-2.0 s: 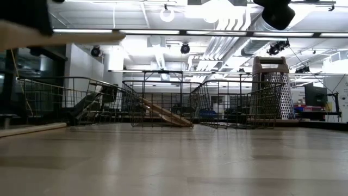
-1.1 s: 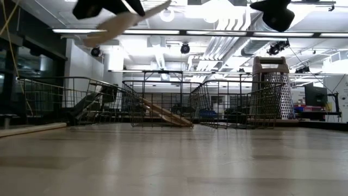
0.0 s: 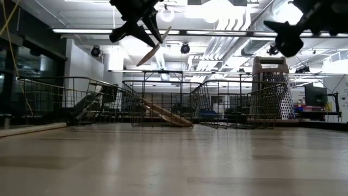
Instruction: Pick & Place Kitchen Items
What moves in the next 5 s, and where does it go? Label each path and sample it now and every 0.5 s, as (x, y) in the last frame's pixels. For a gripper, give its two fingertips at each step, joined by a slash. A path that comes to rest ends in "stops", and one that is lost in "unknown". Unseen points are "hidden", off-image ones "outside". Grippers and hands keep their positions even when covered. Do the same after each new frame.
light wooden spatula: (153, 48) (154, 53) (154, 54) (154, 54) (154, 55) (154, 59) (154, 69) (154, 83) (153, 96) (153, 107) (153, 107)
robot's left gripper: (154, 46)/(158, 43) (153, 50)/(157, 47) (152, 51)/(157, 48) (151, 52)/(155, 49) (152, 51)/(156, 49) (152, 55)/(156, 53) (155, 64)/(158, 63) (156, 86)/(159, 85) (156, 96)/(159, 95) (154, 102)/(157, 101) (154, 102)/(158, 101)
robot's right gripper: outside/(264, 21) (272, 25)/(259, 46) (276, 26)/(262, 47) (276, 25)/(263, 46) (276, 25)/(263, 45) (275, 29)/(262, 44) stops

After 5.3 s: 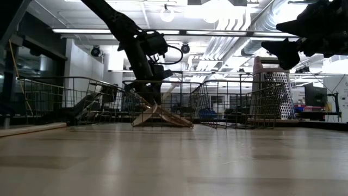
robot's left gripper: (153, 103)/(158, 102) (152, 100)/(157, 99) (154, 93)/(161, 90) (146, 76)/(155, 71) (133, 64)/(142, 59) (122, 56)/(133, 50) (105, 54)/(119, 48) (76, 64)/(89, 59) (30, 103)/(51, 101) outside/(28, 111) outside/(13, 131)

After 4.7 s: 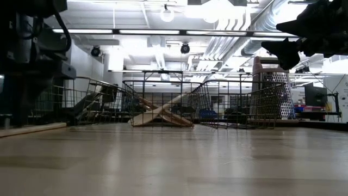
broad wooden spatula: (26, 130) (26, 130) (28, 130) (33, 128) (40, 119) (91, 136) (196, 138) (291, 138) stops
robot's left gripper: outside/(21, 120) outside/(11, 135) outside/(7, 136) outside/(4, 133) (9, 118)/(21, 118) (65, 71)/(74, 67) (104, 52)/(105, 52) (112, 53)/(114, 52) (156, 24)/(157, 24) (164, 27)/(164, 26) (145, 25)/(145, 24)

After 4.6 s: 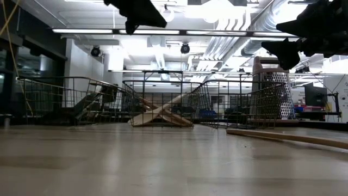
robot's left gripper: (164, 24)/(164, 24) (138, 28)/(138, 28) (112, 31)/(112, 30) (99, 31)/(99, 31) (92, 30)/(91, 29) (84, 40)/(83, 39) (83, 48)/(83, 47) stops
robot's right gripper: (275, 30)/(262, 45) (275, 30)/(262, 46) (274, 32)/(261, 47) (274, 32)/(261, 47) (274, 32)/(261, 47) (274, 32)/(261, 47) (274, 32)/(261, 47) (274, 32)/(261, 47) (274, 32)/(261, 47) (274, 32)/(261, 48) (272, 20)/(265, 47)

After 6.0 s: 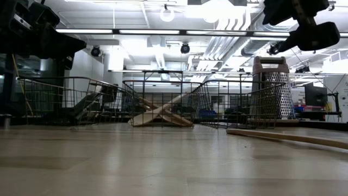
robot's right gripper: (266, 25)/(280, 49) (274, 45)/(300, 65) (278, 58)/(308, 70) (294, 106)/(323, 107) (280, 113)/(307, 114) (285, 138)/(312, 135) (308, 143)/(337, 139) (307, 150)/(337, 145) (311, 149)/(330, 146) (312, 149)/(324, 147) (316, 149)/(323, 148)

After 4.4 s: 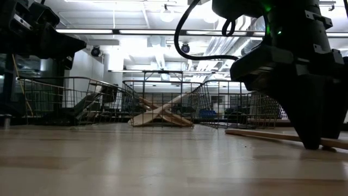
broad wooden spatula: (291, 138) (291, 138) (287, 134) (260, 100) (231, 75) (203, 63) (175, 50) (171, 54) (171, 67) (168, 67) (151, 75)
robot's right gripper: (312, 149)/(325, 147) (316, 149)/(324, 147) (307, 141)/(314, 141) (246, 97)/(254, 100) (175, 41)/(180, 47) (158, 21)/(161, 26) (165, 38)/(167, 41) (171, 44)/(174, 47) (176, 56)/(178, 59) (180, 60)/(183, 63) (161, 70)/(164, 72)

